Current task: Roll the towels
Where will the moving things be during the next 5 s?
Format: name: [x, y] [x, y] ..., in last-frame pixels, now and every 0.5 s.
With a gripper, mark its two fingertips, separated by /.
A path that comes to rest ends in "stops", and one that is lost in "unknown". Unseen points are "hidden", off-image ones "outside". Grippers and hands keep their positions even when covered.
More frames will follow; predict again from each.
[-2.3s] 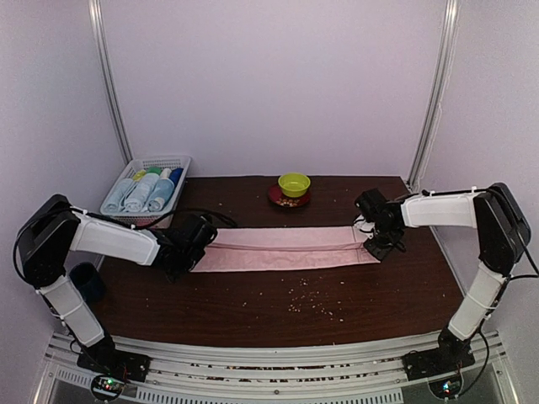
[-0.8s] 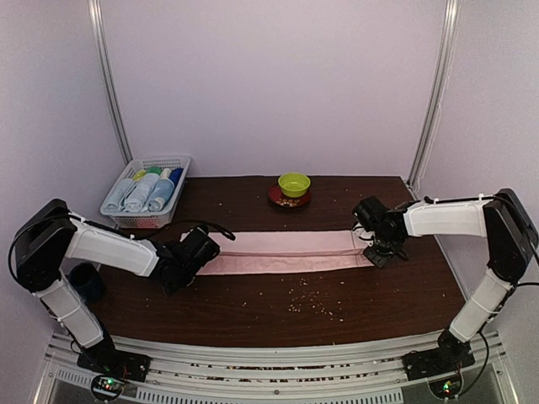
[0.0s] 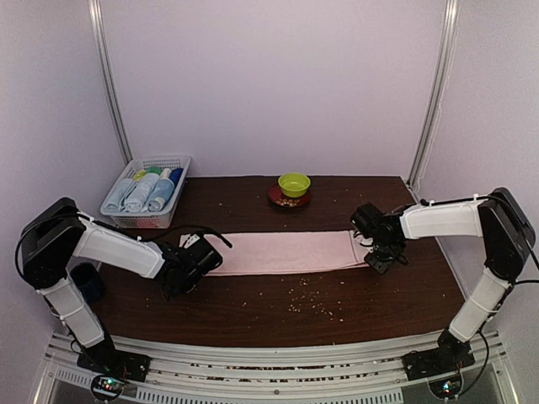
left gripper: [197, 271]/[197, 274] [191, 269]/[196, 277] [197, 263]/[202, 276] [219, 253]/[225, 266] [262, 215]/[265, 227] [248, 225]/[246, 241] [232, 236]/[225, 256] [222, 244]/[216, 265] [220, 245]/[216, 266] [215, 244]/[212, 267] [210, 244]/[207, 268]
right gripper: [365, 258]/[366, 262] [373, 250]/[385, 266] [386, 211]/[391, 230] [373, 200]/[375, 222] [372, 202]/[375, 225] [362, 210]/[368, 227] [351, 218]/[360, 230] [344, 224]/[354, 233] [346, 215]/[354, 224] [357, 225]/[359, 237] [368, 235]/[364, 250]

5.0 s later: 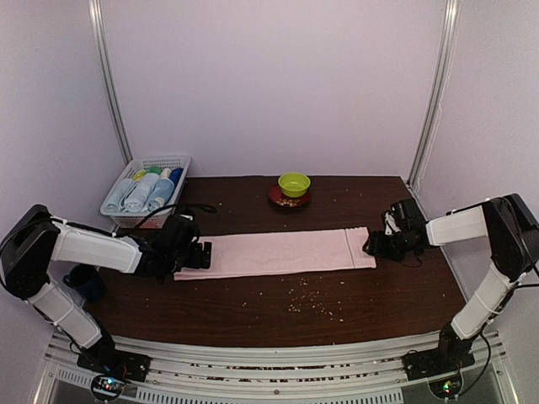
pink towel: [275, 253] [275, 253] [280, 252] [297, 248] [312, 245] [294, 247] [286, 248] [281, 249] stops
right gripper: [369, 236]/[365, 251] [367, 237]/[362, 249] [371, 235]/[369, 243] [387, 226]/[386, 231] [375, 209]/[374, 214] [309, 205]/[308, 210] [277, 215]/[276, 220] [259, 221]/[257, 226] [252, 226]/[251, 231] [246, 230]/[243, 236] [239, 234]/[235, 247]

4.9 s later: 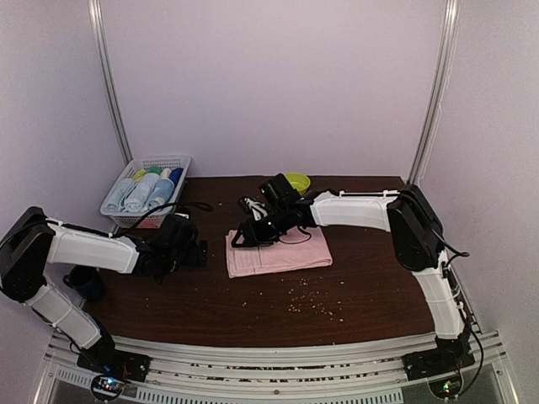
right gripper: [238, 232]/[232, 246] [240, 247]/[253, 255] [236, 260]/[251, 274] [232, 263]/[248, 278] [231, 265]/[247, 280] [230, 267]/[246, 281] [229, 269]/[246, 283] [228, 260]/[243, 274] [228, 264]/[244, 278] [230, 271]/[247, 286] [256, 255]/[272, 271]

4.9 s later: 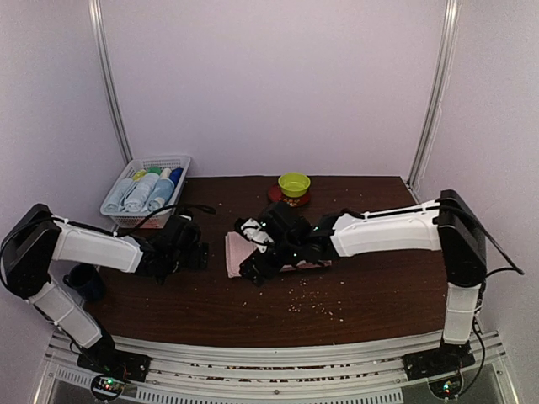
left gripper: [207, 245]/[205, 268] [227, 224]/[225, 247] [249, 214]/[247, 234] [242, 229]/[238, 246] [237, 232]/[231, 249] [231, 236]/[223, 252] [233, 233]/[225, 249] [234, 230]/[227, 246] [233, 224]/[225, 241] [250, 248]/[240, 262] [253, 248]/[242, 262]
right gripper: [241, 269]/[257, 284] [288, 227]/[303, 243] [286, 226]/[304, 239] [284, 224]/[302, 237] [285, 225]/[302, 237] [285, 226]/[302, 238] [287, 226]/[304, 238] [288, 226]/[307, 238] [294, 242]/[319, 255] [295, 244]/[320, 257] [298, 242]/[322, 253]

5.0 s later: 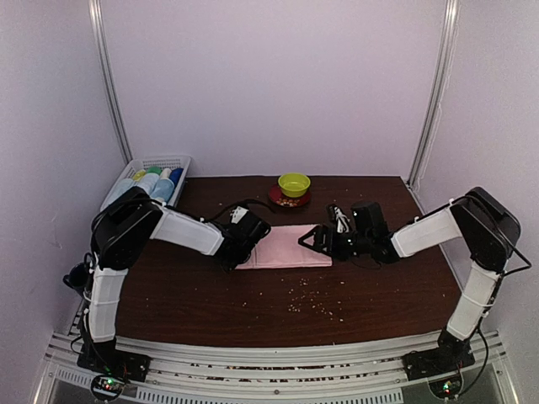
pink towel: [280, 247] [280, 247] [280, 247] [277, 246] [274, 244] [273, 244] [281, 251] [277, 265] [277, 265] [290, 260] [291, 259]
left gripper: [253, 247]/[243, 262] [252, 247]/[241, 261] [251, 246]/[240, 260] [246, 229]/[237, 246] [239, 208]/[234, 228] [232, 230]/[226, 252] [228, 245]/[222, 265] [227, 248]/[221, 269] [243, 246]/[235, 265] [271, 224]/[264, 243] [243, 225]/[233, 247]
right gripper: [298, 242]/[323, 252] [296, 231]/[315, 241] [294, 220]/[307, 230] [300, 220]/[308, 232] [307, 223]/[313, 239] [305, 224]/[311, 241] [317, 242]/[325, 262] [312, 256]/[324, 278] [329, 240]/[334, 263] [333, 233]/[338, 257] [308, 271]/[328, 291]

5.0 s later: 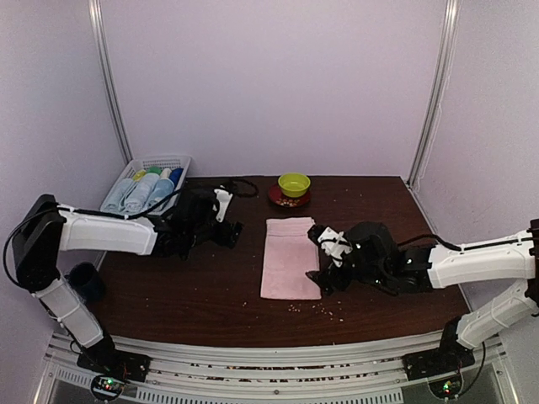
left gripper: [241, 225]/[231, 247] [235, 276]/[223, 290] [235, 292]/[222, 304] [234, 289]/[222, 304] [238, 269]/[235, 312] [263, 289]/[255, 313] [269, 288]/[259, 313] [266, 295]/[259, 311] [261, 300]/[257, 309] [263, 297]/[260, 305] [265, 293]/[263, 299]
right gripper: [307, 274]/[328, 294] [316, 297]/[324, 315] [315, 302]/[321, 320] [311, 299]/[319, 318] [318, 298]/[324, 316] [318, 295]/[324, 311] [319, 295]/[325, 312] [320, 295]/[326, 313] [318, 304]/[326, 320] [314, 298]/[323, 323] [309, 290]/[319, 323]

